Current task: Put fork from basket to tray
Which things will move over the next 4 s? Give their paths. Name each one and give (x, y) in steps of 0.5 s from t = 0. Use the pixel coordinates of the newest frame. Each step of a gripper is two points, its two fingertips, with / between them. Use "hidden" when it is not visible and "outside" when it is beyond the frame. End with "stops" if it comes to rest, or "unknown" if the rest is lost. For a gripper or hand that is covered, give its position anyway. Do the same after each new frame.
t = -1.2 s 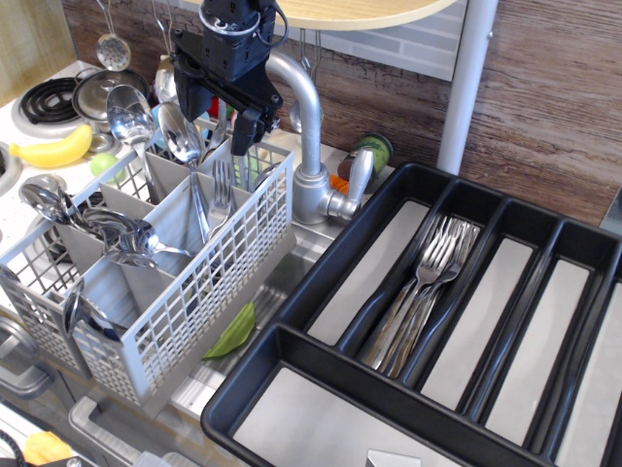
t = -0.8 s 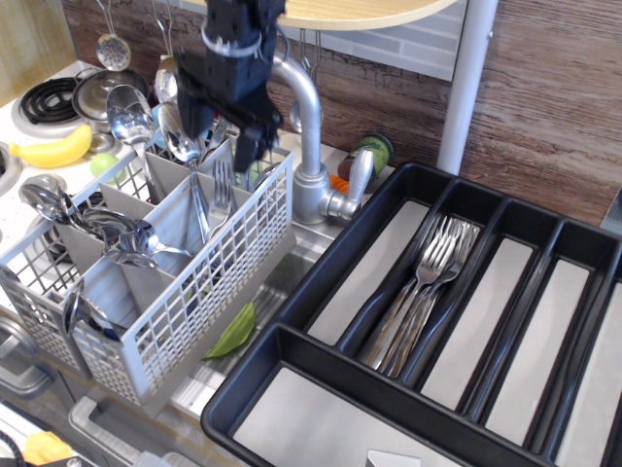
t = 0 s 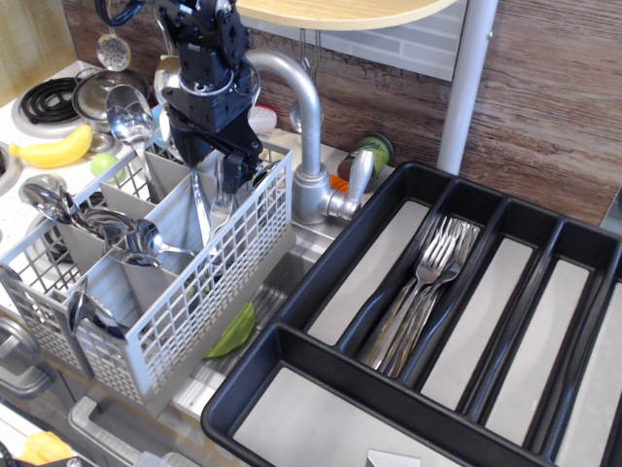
silver fork: (214, 232) (210, 223) (204, 171) (235, 126) (342, 158) (411, 199) (414, 210) (424, 222) (431, 233)
black robot gripper: (193, 163)/(231, 192) (209, 160)/(230, 174) (218, 86)/(243, 104) (258, 21)/(288, 41) (363, 67)/(392, 83) (432, 126)/(458, 139) (432, 136)/(457, 148) (440, 145)/(467, 157) (447, 154)/(475, 165)

